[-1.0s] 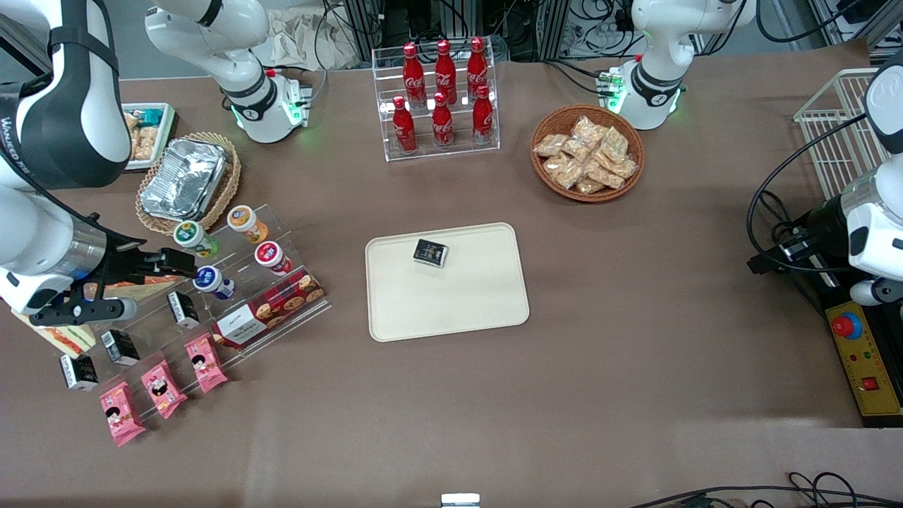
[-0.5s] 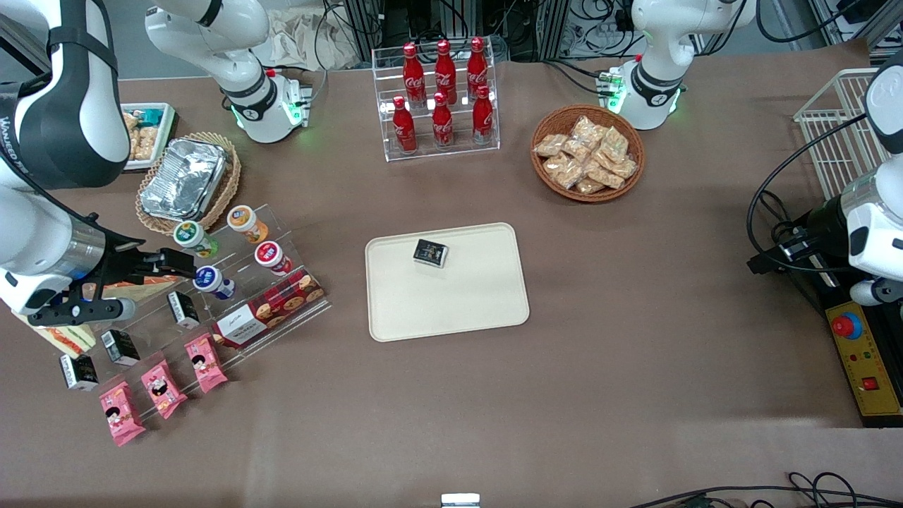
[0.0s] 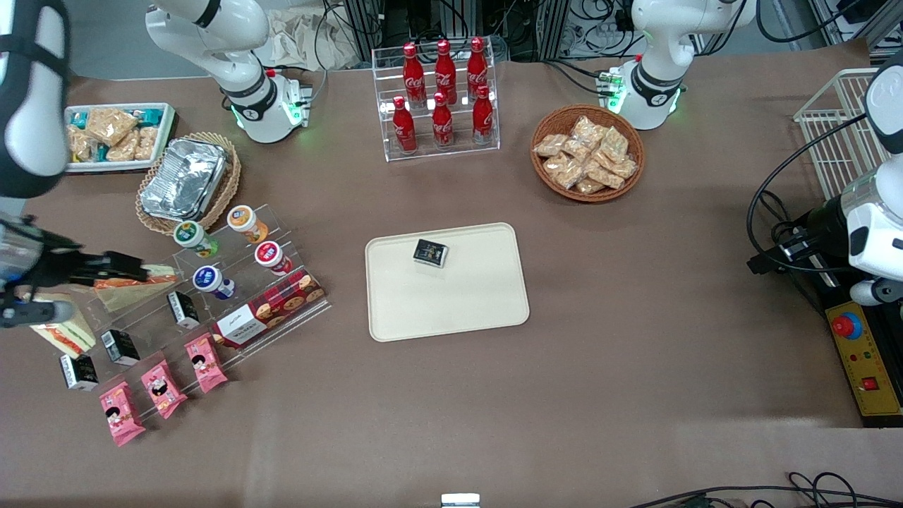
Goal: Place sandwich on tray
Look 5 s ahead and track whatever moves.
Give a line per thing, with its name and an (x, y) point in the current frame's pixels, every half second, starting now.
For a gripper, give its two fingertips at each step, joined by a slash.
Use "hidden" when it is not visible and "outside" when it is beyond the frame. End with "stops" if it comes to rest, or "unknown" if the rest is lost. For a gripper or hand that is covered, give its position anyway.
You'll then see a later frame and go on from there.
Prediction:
wrapped triangular sandwich: (55, 323) (55, 323) (55, 323) (55, 323) (55, 323) (55, 323) (45, 325) (61, 326) (197, 316) (342, 302) (442, 304)
left gripper: (145, 265)/(147, 274) (71, 264)/(74, 273) (37, 278)/(37, 294) (45, 298)/(5, 319) (52, 301)/(7, 335) (63, 305)/(27, 330) (51, 308)/(20, 327) (63, 308)/(30, 331) (188, 292)/(168, 326) (346, 286)/(331, 315) (452, 294)/(436, 312)

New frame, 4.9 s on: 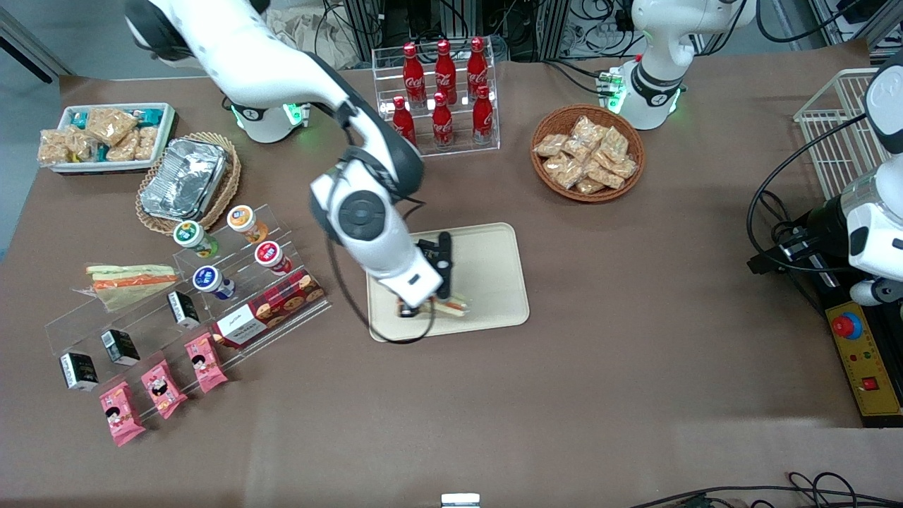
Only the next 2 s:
wrapped triangular sandwich: (436, 303) (458, 305) (447, 305) stops
left gripper: (446, 294)/(430, 312) (470, 294)/(453, 314) (456, 294)/(438, 316) (397, 287)/(381, 325) (296, 278)/(261, 330)

